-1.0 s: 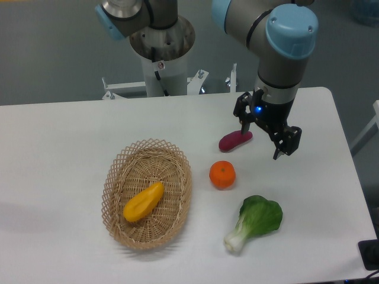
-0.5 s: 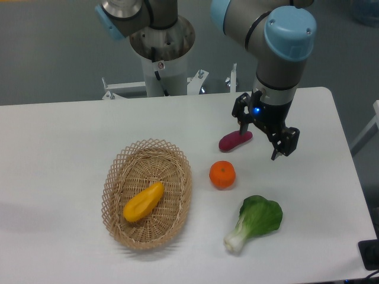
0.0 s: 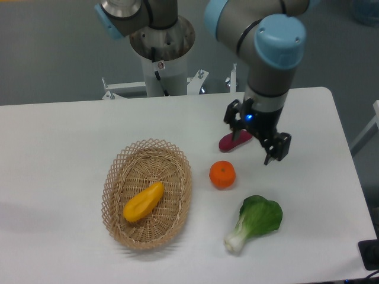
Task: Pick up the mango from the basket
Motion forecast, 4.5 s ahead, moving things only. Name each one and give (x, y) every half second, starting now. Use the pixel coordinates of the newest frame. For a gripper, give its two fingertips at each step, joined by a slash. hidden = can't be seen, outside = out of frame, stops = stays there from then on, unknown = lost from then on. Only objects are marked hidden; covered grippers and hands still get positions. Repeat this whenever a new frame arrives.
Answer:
yellow mango: (144, 202) (144, 202) (144, 202) (144, 202) (144, 202) (143, 204) (143, 206) (176, 195) (220, 181) (263, 161)
gripper: (268, 159)/(238, 137) (219, 180)/(189, 161) (176, 197)/(151, 177) (164, 201)/(141, 181) (161, 204)/(138, 185) (155, 205)/(143, 195) (154, 205)/(144, 197) (172, 204)/(161, 196) (225, 187)/(212, 178) (278, 161)/(265, 152)

